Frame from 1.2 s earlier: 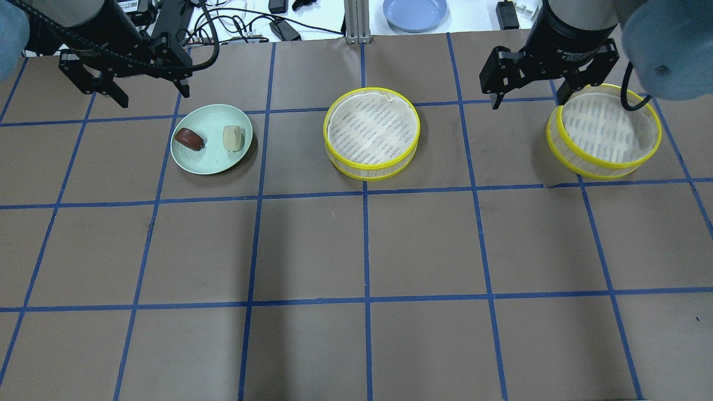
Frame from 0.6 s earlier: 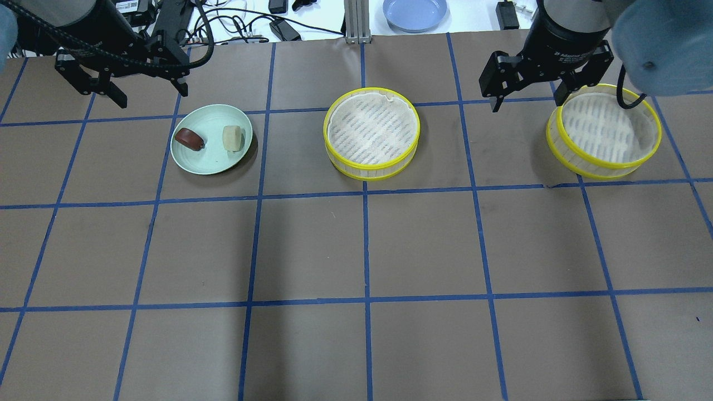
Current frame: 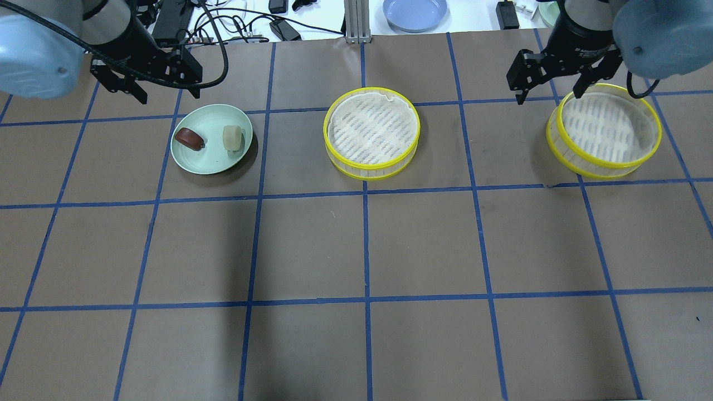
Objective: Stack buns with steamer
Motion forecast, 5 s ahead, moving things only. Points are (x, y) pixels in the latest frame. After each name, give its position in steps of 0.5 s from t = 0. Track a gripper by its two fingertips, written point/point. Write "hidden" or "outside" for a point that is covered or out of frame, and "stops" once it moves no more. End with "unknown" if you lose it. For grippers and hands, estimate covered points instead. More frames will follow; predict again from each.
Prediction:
white bun: (233, 138) (233, 138) (233, 138) (228, 137) (258, 108) (307, 96) (348, 116) (341, 136) (343, 137) (343, 137) hidden
yellow-rimmed steamer basket: (604, 131) (604, 131) (604, 131) (604, 131) (609, 138) (613, 140) (606, 125) (581, 109) (504, 95) (429, 102) (377, 113)
robot's left gripper: (148, 101)/(196, 96) (178, 107)/(216, 106) (206, 132)/(235, 130) (223, 136)/(234, 134) (253, 94)/(257, 92) (328, 97)/(330, 96) (349, 116)/(363, 107) (329, 109)/(362, 88) (248, 88)/(284, 75) (182, 100)/(220, 105) (176, 134)/(210, 142)
robot's right gripper: (520, 101)/(573, 96) (599, 105)/(646, 102) (649, 125)/(687, 119) (646, 132)/(676, 126) (647, 134)/(664, 130) (651, 127)/(655, 126) (657, 117)/(662, 117) (639, 105)/(644, 105) (559, 97)/(564, 97) (456, 114)/(460, 115) (419, 128)/(423, 129)

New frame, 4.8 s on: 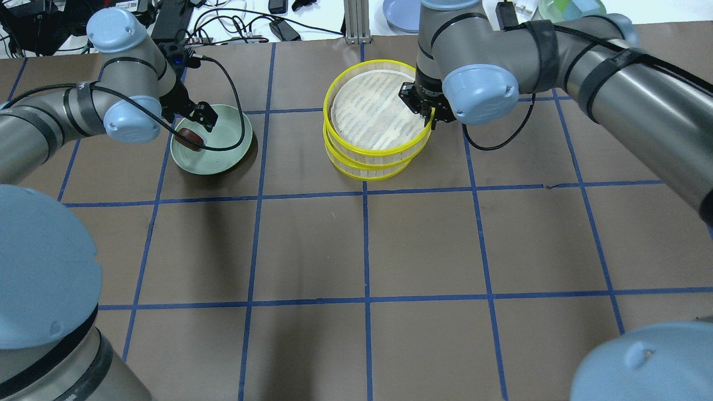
brown bun: (189, 139) hidden hidden hidden hidden hidden (346, 84) (375, 140) (373, 136) (380, 136) (379, 136)
robot's left gripper: (175, 124)/(210, 132) (180, 141)/(211, 149) (188, 132)/(196, 134) (221, 97)/(230, 95) (282, 79)/(287, 76) (329, 84)/(334, 79) (350, 88)/(355, 81) (331, 89)/(355, 52) (256, 75)/(294, 52) (177, 72)/(224, 63) (146, 84)/(200, 77)
robot's right gripper: (425, 126)/(429, 127) (420, 128)/(424, 130) (419, 134)/(423, 136) (417, 131)/(421, 132) (416, 130)/(420, 132) (407, 121)/(431, 130) (403, 107)/(440, 122) (415, 93)/(454, 108) (424, 75)/(471, 90) (444, 80)/(504, 84) (459, 89)/(523, 83)

